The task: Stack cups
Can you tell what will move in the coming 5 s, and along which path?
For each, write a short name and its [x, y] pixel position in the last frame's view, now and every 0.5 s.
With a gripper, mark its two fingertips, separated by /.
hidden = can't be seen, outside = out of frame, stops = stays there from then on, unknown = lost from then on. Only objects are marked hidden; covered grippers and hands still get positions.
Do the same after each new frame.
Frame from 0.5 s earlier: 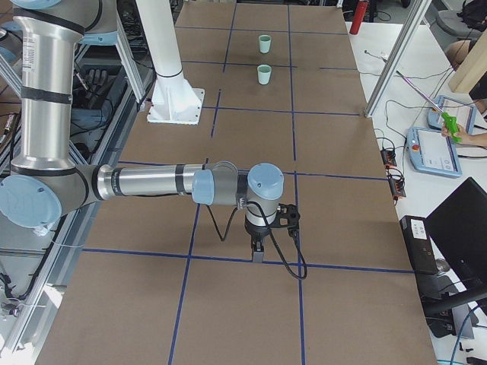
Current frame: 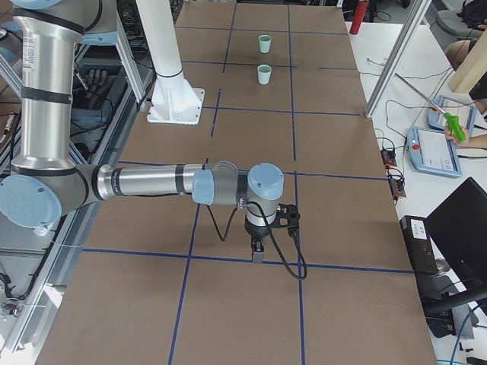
pale green cup: [265, 44] [265, 44] [265, 44] [265, 44] [265, 44] [265, 44] [265, 38] [265, 38] [265, 44] [266, 50] [268, 57]
right gripper: outside outside [278, 13]/[278, 9] [271, 27]/[271, 23] [265, 38]/[265, 34] [264, 40]/[264, 38] [264, 33]/[264, 31] [264, 32]/[264, 30] [265, 39]/[265, 36] [266, 45]/[266, 43] [267, 52]/[267, 50]

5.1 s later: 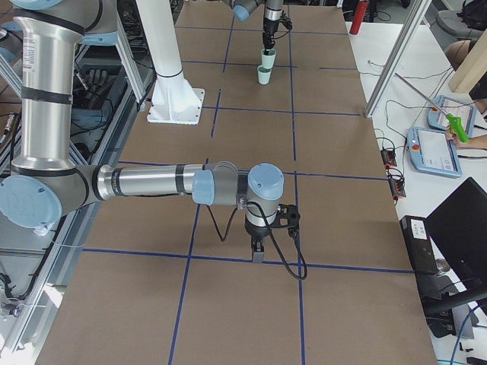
pale green cup: [268, 59] [267, 64] [266, 69] stops
right gripper: [267, 54]/[267, 52] [270, 49]/[270, 46] [273, 45]/[273, 41] [277, 36]/[277, 32] [282, 22]/[282, 17] outside outside outside outside outside outside

